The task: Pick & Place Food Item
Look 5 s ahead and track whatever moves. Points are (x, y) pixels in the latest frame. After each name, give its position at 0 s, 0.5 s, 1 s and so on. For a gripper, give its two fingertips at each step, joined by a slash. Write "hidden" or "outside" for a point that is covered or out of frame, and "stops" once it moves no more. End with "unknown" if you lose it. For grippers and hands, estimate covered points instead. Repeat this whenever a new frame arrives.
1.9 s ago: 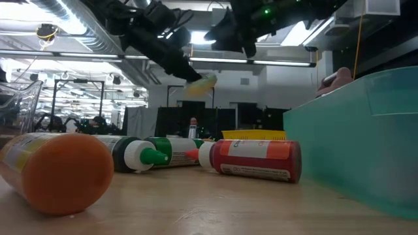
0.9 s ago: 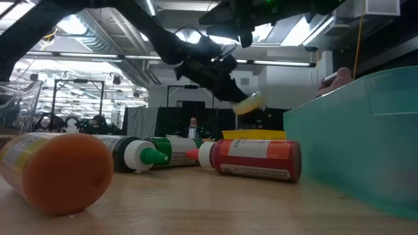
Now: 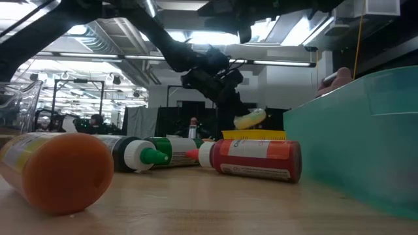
pale yellow-green wrapped sponge: (250, 119) (253, 120) (256, 121) (256, 122) (252, 122) (250, 122) (251, 123) (255, 128) (253, 134) stops
robot's left gripper: (251, 116)/(251, 116) (255, 118)/(255, 118) (255, 119)/(256, 117) (254, 119)/(255, 118) (248, 120)/(249, 119) (249, 120)/(249, 119) (248, 121)/(249, 119) (251, 120)/(252, 118) (243, 123)/(246, 123) (230, 101)/(231, 100) (198, 48)/(197, 43)
robot's right gripper: (197, 13)/(201, 24) (196, 10)/(201, 22) (196, 10)/(201, 22) (196, 10)/(201, 22) (197, 12)/(201, 24) (196, 7)/(200, 20) (196, 7)/(200, 20) (196, 7)/(200, 20) (196, 7)/(200, 20) (197, 11)/(201, 22) outside/(197, 3)

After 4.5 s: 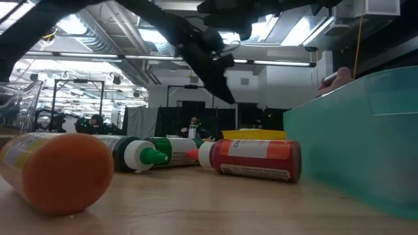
robot's left gripper: (230, 101)/(231, 100) (198, 48)/(197, 43) (139, 101)/(135, 99) (108, 118)/(98, 115) (105, 143)/(91, 142) (124, 142)/(117, 143) (177, 104)/(177, 104) (172, 109)/(165, 107) (174, 140)/(168, 142) (172, 146)/(167, 146) (173, 141)/(173, 141)
robot's right gripper: (197, 11)/(201, 22) outside/(197, 3) outside/(197, 2) outside/(197, 3) stops

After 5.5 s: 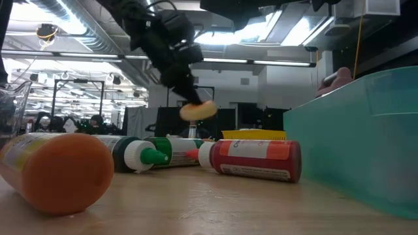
yellow-orange oval sponge: (199, 111) (224, 96) (244, 109) (249, 117) (251, 117) (252, 119) (253, 123) stops
robot's left gripper: (201, 104)/(201, 104) (223, 86)/(223, 86) (247, 103)/(247, 103) (248, 111)/(248, 111) (251, 109)/(251, 109) (250, 117)/(250, 117) (253, 114)/(254, 114) (254, 91)/(257, 91) (228, 17)/(228, 13) outside (170, 53)/(172, 46)
robot's right gripper: outside/(197, 5) outside/(196, 2) outside stops

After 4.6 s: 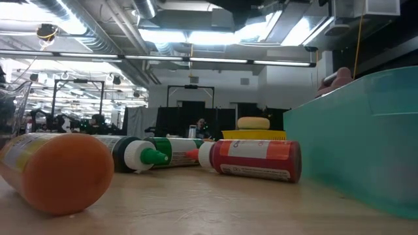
robot's left gripper: outside (168, 63)/(171, 57) (162, 74)/(164, 70) (159, 80)/(160, 77) (159, 83)/(159, 80) (158, 84)/(159, 81) (158, 84)/(159, 82) stops
robot's right gripper: outside outside/(197, 0) (202, 45)/(210, 61) (177, 91)/(191, 108) (224, 112)/(240, 119) (266, 121)/(262, 121) (291, 142)/(282, 140) (280, 144)/(272, 142) (300, 167)/(290, 164) (281, 164)/(273, 162) (278, 163)/(273, 162)

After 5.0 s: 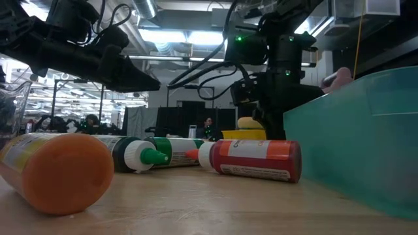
orange bottle with yellow nozzle: hidden (236, 120) (222, 89) (215, 79) (207, 69) (201, 61) (199, 59) stops
robot's left gripper: (158, 87)/(159, 85) (158, 87)/(159, 85) (169, 78)/(165, 83) (176, 51)/(171, 62) (176, 58)/(168, 69) (180, 45)/(169, 63) (181, 39)/(172, 56) (180, 37)/(170, 53) (180, 43)/(174, 52) (181, 37)/(172, 50) (187, 41)/(179, 50)
robot's right gripper: (278, 163)/(273, 162) (261, 129)/(259, 130) (244, 105)/(244, 108) (228, 93)/(227, 98) (219, 78)/(219, 85) (220, 78)/(220, 85) (218, 74)/(217, 82) (217, 72)/(217, 81) (216, 71)/(216, 80) (217, 70)/(216, 79) (220, 72)/(219, 81)

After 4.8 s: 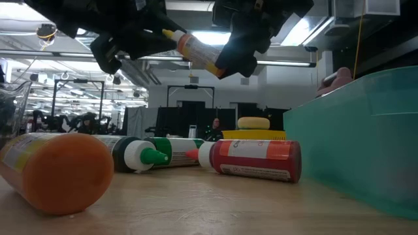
orange bottle with yellow nozzle: (197, 53) (201, 61) (202, 64) (192, 88) (176, 72) (102, 41) (38, 25) (2, 13) hidden hidden hidden
robot's left gripper: (183, 33)/(176, 43) (187, 45)/(180, 54) (188, 49)/(181, 58) (181, 72)/(174, 80) (167, 56)/(160, 61) (98, 28)/(88, 25) (44, 8)/outside outside outside outside outside
robot's right gripper: (216, 69)/(215, 78) (221, 73)/(220, 82) (218, 75)/(220, 86) (238, 92)/(239, 102) (234, 99)/(236, 100) (222, 91)/(222, 92) (218, 89)/(219, 90) (217, 87)/(218, 89) (212, 83)/(213, 86) stops

